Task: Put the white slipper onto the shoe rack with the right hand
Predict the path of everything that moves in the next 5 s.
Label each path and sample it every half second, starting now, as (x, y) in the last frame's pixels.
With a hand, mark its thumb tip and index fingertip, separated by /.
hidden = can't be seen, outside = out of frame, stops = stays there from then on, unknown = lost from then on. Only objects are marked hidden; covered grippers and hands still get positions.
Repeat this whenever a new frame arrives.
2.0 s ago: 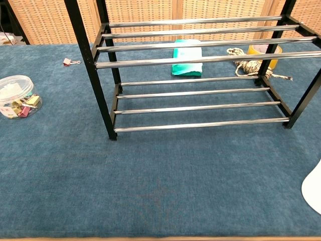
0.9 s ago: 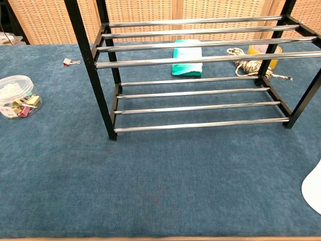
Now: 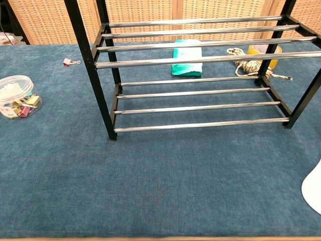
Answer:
white slipper: (315, 187) (315, 187) hidden hidden hidden (317, 173) (299, 172) (273, 164) (250, 161) (241, 155) (242, 147)
right robot hand: outside outside outside outside outside outside outside (278, 128)/(274, 119) (251, 128)/(249, 121) (237, 125)/(236, 119) (233, 115)/(234, 111)

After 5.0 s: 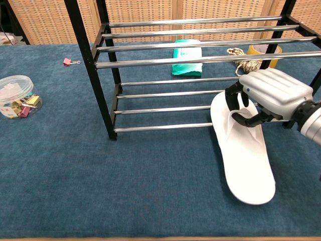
white slipper: (242, 147) (235, 136) (224, 128) (224, 123) (222, 116) (217, 108) (215, 103) stops
right robot hand: (233, 115)/(234, 111) (231, 105)/(233, 102) (226, 99)/(228, 96) (223, 96)/(226, 92) (221, 89)/(224, 86) (219, 83)/(220, 79) (220, 80)/(214, 72) (221, 86)/(210, 72) (223, 97)/(209, 80) (241, 120)/(225, 106) (279, 133)/(259, 122)

